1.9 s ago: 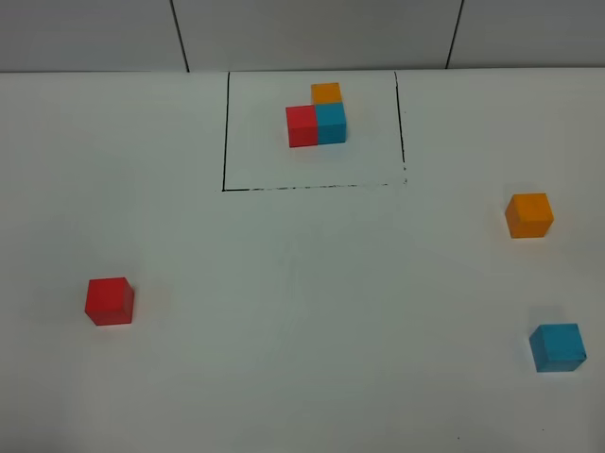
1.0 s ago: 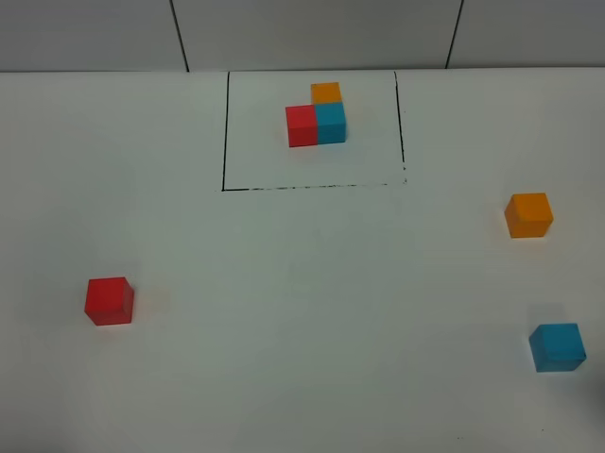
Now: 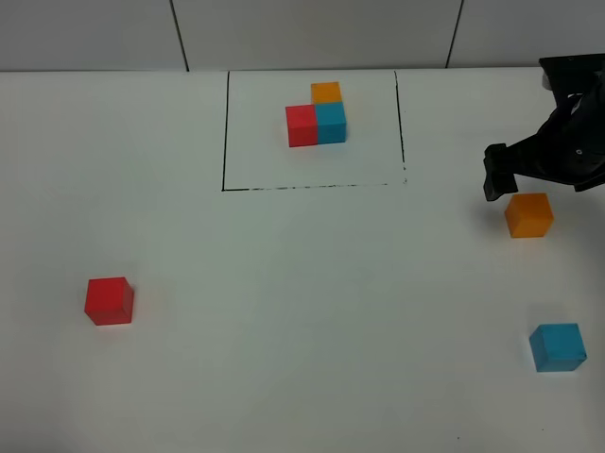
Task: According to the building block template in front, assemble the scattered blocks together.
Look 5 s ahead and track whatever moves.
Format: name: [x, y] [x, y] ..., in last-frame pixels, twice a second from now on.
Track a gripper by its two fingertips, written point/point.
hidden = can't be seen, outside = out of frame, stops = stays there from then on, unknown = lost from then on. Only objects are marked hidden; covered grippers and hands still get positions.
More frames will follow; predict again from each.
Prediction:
orange cube: [528, 215] [528, 215] [528, 215] [528, 215] [536, 216] [469, 222] [406, 222] [357, 217] [336, 213] [342, 213] [341, 212]
right gripper: [492, 199]/[579, 190] [490, 212]/[575, 200] [493, 222]/[576, 210] [498, 229]/[575, 219] [512, 229]/[565, 220] [453, 242]/[484, 221] [397, 245]/[415, 218] [357, 241]/[362, 212] [340, 237]/[338, 207] [347, 237]/[344, 207] [346, 236]/[344, 205]

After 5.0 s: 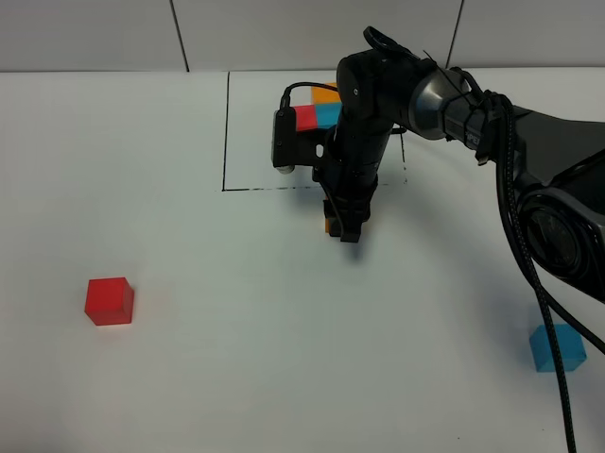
blue cube: [558, 347] [558, 347] [558, 347] [558, 347] [558, 347] [558, 347] [558, 347] [558, 347] [558, 347] [556, 344] [525, 313]
right gripper: [346, 236]/[344, 205] [341, 223]/[342, 172] [399, 214]/[445, 175] [493, 307]/[566, 277] [530, 328]/[603, 314] [532, 326]/[603, 319] [525, 346]/[603, 339] [523, 358]/[603, 351] [524, 365]/[603, 361] [530, 362]/[583, 358] [505, 327]/[555, 329]

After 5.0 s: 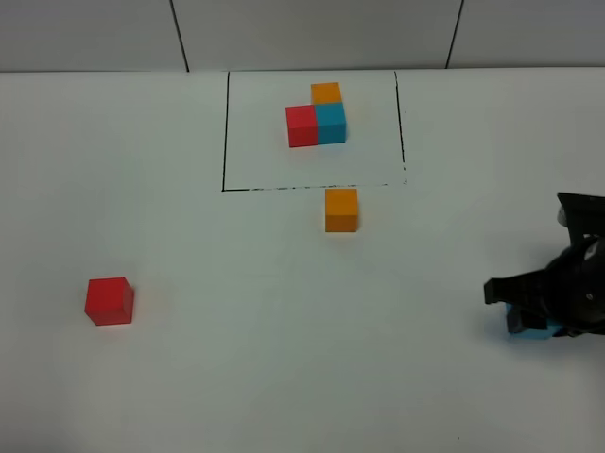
blue cube: [532, 316] [438, 280] [360, 251] [346, 254] [345, 251] [344, 243] [343, 238] stops
right gripper: [513, 330]/[563, 332] [415, 293]/[460, 295] [338, 265]/[383, 265] [325, 269]/[367, 268] [323, 267]/[366, 265] [323, 259]/[364, 258] [322, 254]/[365, 252] [318, 252]/[370, 249] [310, 252]/[378, 247] [303, 251]/[386, 244] [385, 246]/[455, 240]

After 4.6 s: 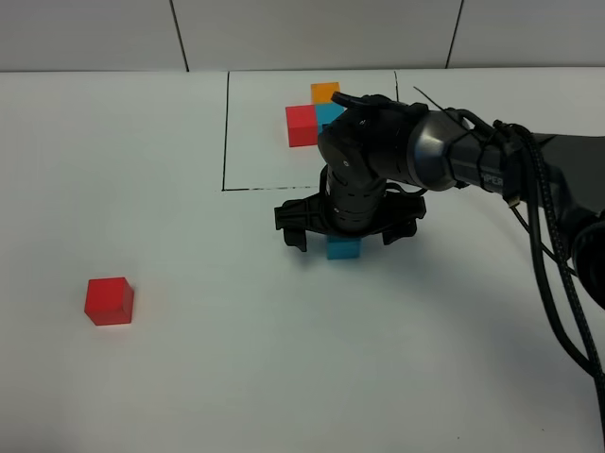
right gripper: [302, 251]/[387, 243] [396, 246]/[465, 239] [489, 240]/[543, 235] [563, 236]/[603, 232] outside outside outside outside outside outside outside

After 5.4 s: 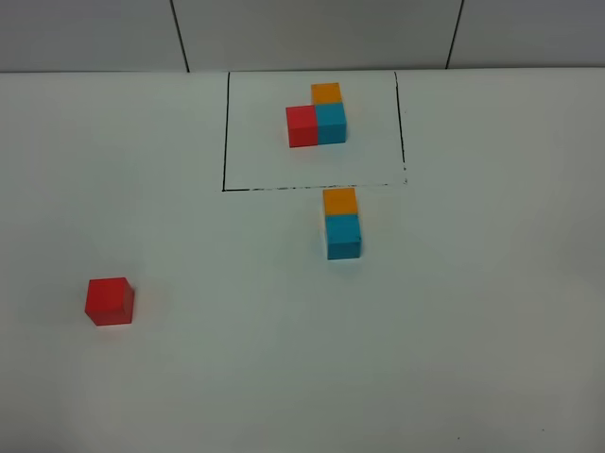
left gripper: outside outside outside outside outside [0, 319]/[29, 308] [15, 301]/[68, 292] [34, 283]/[118, 275] [45, 293]/[127, 286] [55, 306]/[134, 301] [60, 315]/[136, 311]

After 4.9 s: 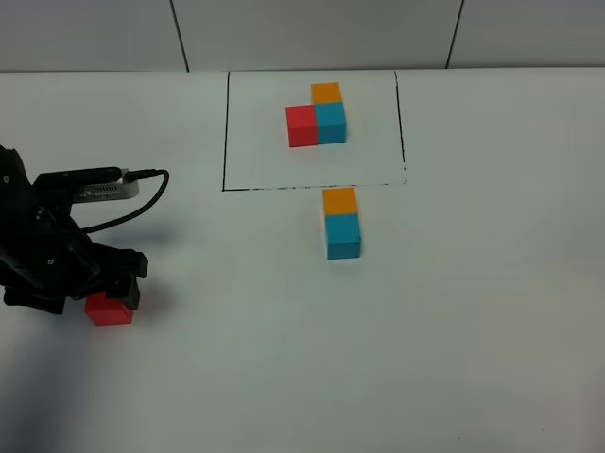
red cube: [110, 301] [110, 301] [108, 302] [130, 273] [242, 243] [275, 241] [283, 242] [290, 243] [297, 243] [299, 239] [303, 238]
left gripper: [59, 312]/[135, 308] [66, 325]/[138, 320] [82, 329]/[126, 327] [112, 272]/[139, 297] [228, 236]/[223, 268] [264, 233]/[260, 264] [273, 234]/[270, 265] [282, 234]/[280, 266] [289, 234]/[288, 266] [292, 231]/[290, 263] [295, 230]/[293, 262]

